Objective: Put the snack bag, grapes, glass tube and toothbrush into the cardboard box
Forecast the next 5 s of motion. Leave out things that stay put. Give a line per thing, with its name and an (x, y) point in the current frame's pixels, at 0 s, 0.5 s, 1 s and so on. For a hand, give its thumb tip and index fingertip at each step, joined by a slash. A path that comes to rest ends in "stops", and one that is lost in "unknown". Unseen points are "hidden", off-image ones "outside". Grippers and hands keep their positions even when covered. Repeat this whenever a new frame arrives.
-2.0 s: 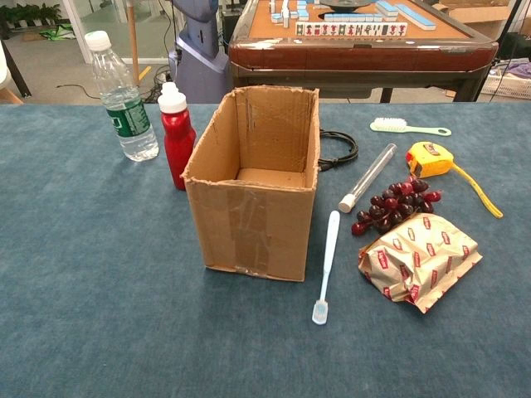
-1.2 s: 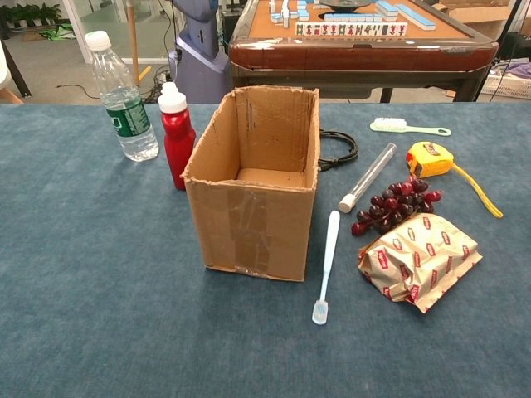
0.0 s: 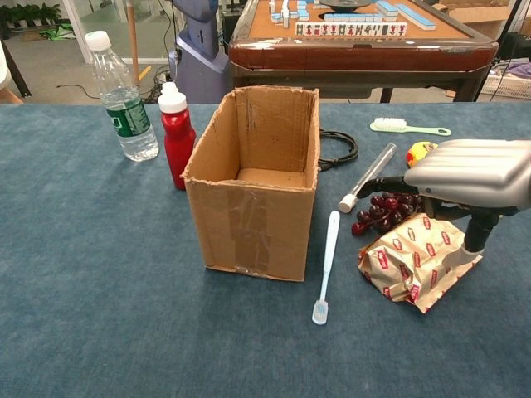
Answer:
tan snack bag with red logos: (419, 261) (419, 261) (423, 262) (433, 262) (418, 182) (374, 100) (298, 82) (262, 135) (261, 189) stops
silver and black robot hand: (444, 263)/(358, 196) (444, 275)/(364, 218) (448, 281)/(383, 235) (448, 276)/(402, 236) (441, 200)/(388, 156) (397, 122)/(347, 71) (317, 103)/(271, 50) (286, 94)/(230, 25) (366, 93)/(310, 18) (442, 131)/(395, 72) (442, 185)/(396, 138)

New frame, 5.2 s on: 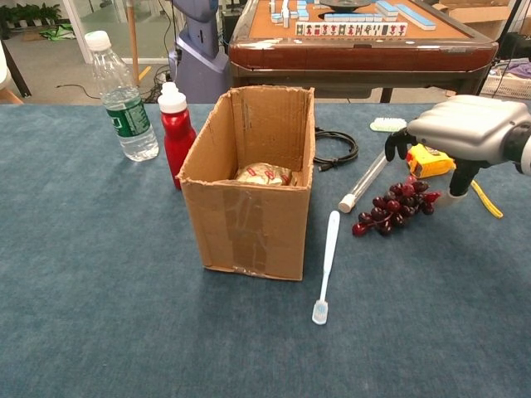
bunch of dark red grapes: (397, 206) (398, 206) (403, 208) (404, 201) (402, 187) (397, 124) (347, 76) (275, 121) (264, 197) stops
silver and black robot hand: (435, 203)/(389, 159) (425, 217)/(381, 176) (418, 222)/(386, 190) (415, 208)/(398, 187) (412, 185)/(407, 173) (409, 123)/(413, 108) (362, 72)/(370, 55) (280, 93)/(253, 53) (265, 114)/(212, 45) (324, 82)/(299, 26) (381, 103)/(358, 61)

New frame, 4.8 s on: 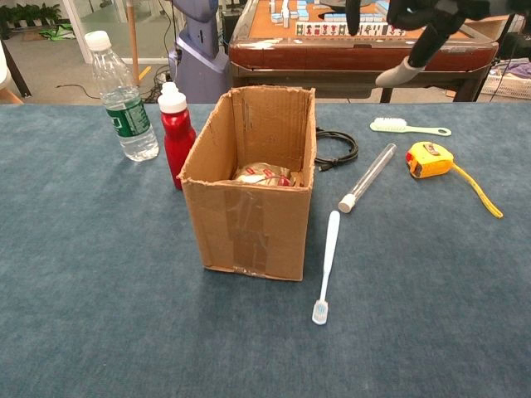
glass tube with white cap: (368, 178) (368, 178) (368, 178) (368, 178) (368, 178) (368, 178) (368, 179) (373, 182) (373, 163) (378, 135) (378, 107)
silver and black robot hand: (377, 81)/(353, 33) (387, 135)/(366, 102) (370, 179)/(350, 155) (373, 181)/(350, 163) (370, 187)/(346, 172) (368, 193)/(346, 179) (364, 195)/(353, 185) (368, 194)/(359, 184) (370, 175)/(360, 162) (381, 144)/(370, 127) (381, 115)/(372, 98)

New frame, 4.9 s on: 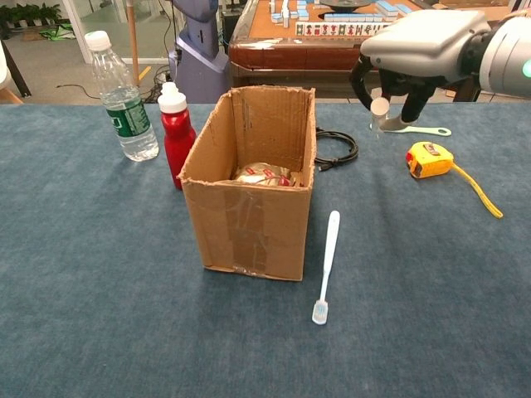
glass tube with white cap: (378, 118) (376, 65) (337, 42) (278, 80) (251, 152) (241, 181) stops
silver and black robot hand: (382, 125)/(373, 109) (379, 75)/(370, 54) (341, 53)/(333, 32) (290, 82)/(273, 57) (305, 101)/(258, 51) (346, 154)/(282, 100) (386, 232)/(317, 190) (389, 274)/(325, 243) (374, 291)/(324, 266) (359, 304)/(319, 283) (349, 309)/(314, 289)

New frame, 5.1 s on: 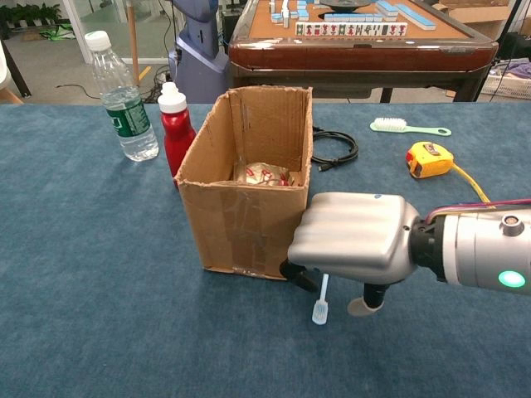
light blue toothbrush: (327, 267) (327, 267) (327, 267) (327, 267) (327, 267) (327, 267) (327, 267) (327, 267) (329, 265) (334, 264) (341, 269)
silver and black robot hand: (348, 309)/(316, 290) (348, 311)/(320, 290) (364, 300)/(337, 279) (386, 267)/(358, 245) (375, 220)/(355, 231) (371, 214)/(340, 222) (366, 221)/(329, 224) (362, 225)/(325, 229) (372, 229)/(336, 235) (396, 229)/(367, 239) (399, 229)/(384, 241)

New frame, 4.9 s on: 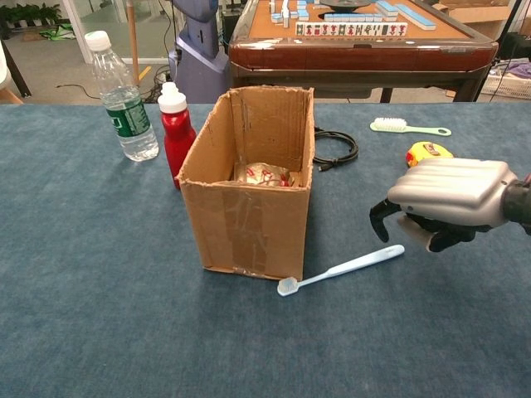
silver and black robot hand: (399, 221)/(386, 240) (400, 262)/(376, 242) (391, 268)/(372, 245) (401, 261)/(385, 240) (399, 255)/(386, 237) (400, 258)/(388, 242) (397, 260)/(386, 245) (396, 263)/(384, 248) (393, 261)/(383, 249) (397, 256)/(388, 247) (400, 253)/(393, 246)

